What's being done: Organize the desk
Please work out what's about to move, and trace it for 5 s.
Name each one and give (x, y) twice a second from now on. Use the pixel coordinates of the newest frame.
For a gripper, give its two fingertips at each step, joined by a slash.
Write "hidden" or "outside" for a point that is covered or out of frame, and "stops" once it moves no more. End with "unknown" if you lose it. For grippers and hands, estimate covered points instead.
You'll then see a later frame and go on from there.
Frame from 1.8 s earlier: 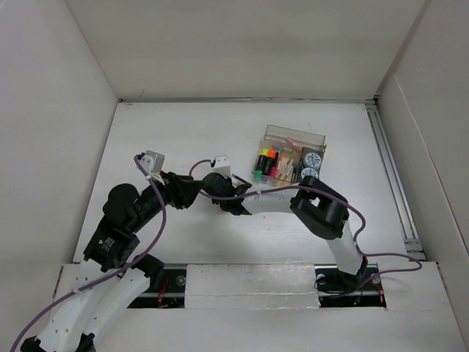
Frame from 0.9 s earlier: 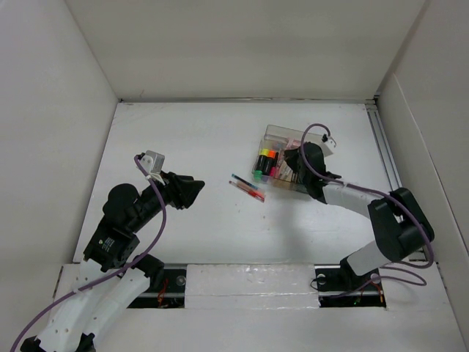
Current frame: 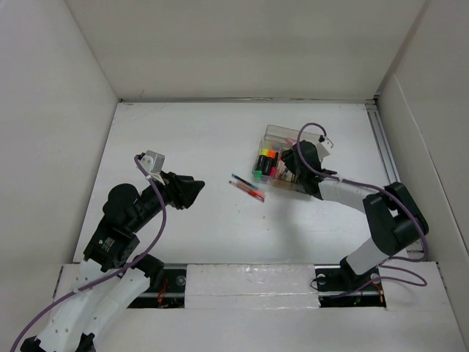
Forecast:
red pen: (246, 191) (246, 191) (246, 192) (245, 193) (239, 198) (235, 200) (233, 201) stops
pastel orange highlighter: (251, 189) (251, 189) (251, 190) (250, 191) (243, 198) (239, 200) (237, 201) (237, 202) (238, 200) (237, 200) hidden
robot's right gripper: (284, 152)/(288, 157) (255, 174)/(255, 174) (249, 182)/(263, 188) (245, 183)/(260, 189) (238, 191)/(252, 197) (235, 198)/(248, 202) (233, 197)/(246, 201) (237, 209)/(238, 209) (234, 209)/(240, 210) (228, 197)/(233, 198) (225, 193)/(231, 193)

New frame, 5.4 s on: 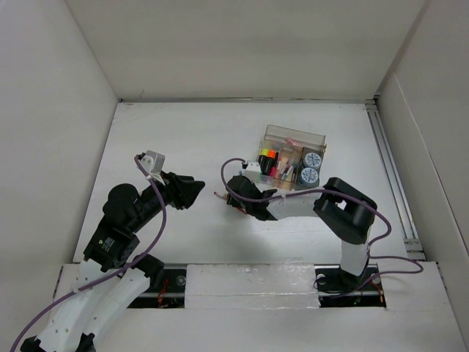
pastel orange highlighter: (237, 202) (237, 202) hidden hidden hidden (257, 199) (294, 164) (288, 163) (283, 163) stops
robot's right gripper: (229, 194)/(235, 195) (229, 194)/(235, 195) (238, 192)/(242, 193) (245, 194)/(248, 195) (244, 194)/(245, 195) (252, 187)/(253, 187) (293, 150)/(294, 151) (293, 154)/(294, 155) (284, 153)/(284, 154) (246, 184)/(253, 186) (244, 187)/(255, 189)

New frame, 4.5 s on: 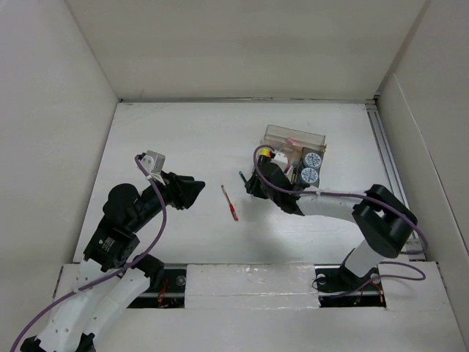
blue pen: (248, 187) hidden hidden (247, 186) (270, 164) (298, 158) (291, 168) (287, 166) (285, 164) (284, 167) hidden
robot's right gripper: (246, 184)/(253, 186) (244, 187)/(255, 189) (244, 188)/(244, 188) (248, 190)/(248, 190) (262, 170)/(262, 170) (297, 160)/(297, 160) (292, 168)/(292, 168) (289, 166)/(289, 166) (285, 160)/(289, 164) (286, 156)/(290, 160) (247, 180)/(252, 181)

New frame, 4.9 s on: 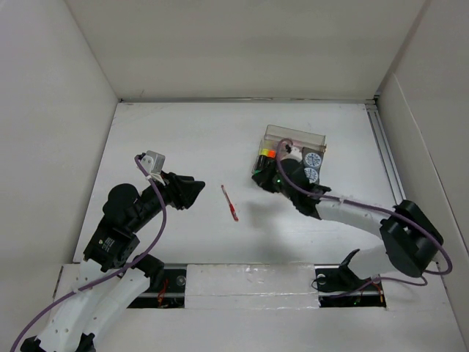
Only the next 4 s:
red pen: (230, 203) hidden hidden (273, 163) (284, 161) (286, 162) (285, 165) stops
robot's right gripper: (254, 175)/(255, 175) (220, 205)/(234, 204) (228, 203)/(228, 203) (256, 177)/(256, 177) (287, 158)/(287, 158) (286, 162)/(286, 162) (284, 155)/(290, 162) (280, 148)/(280, 148) (271, 156)/(275, 157)

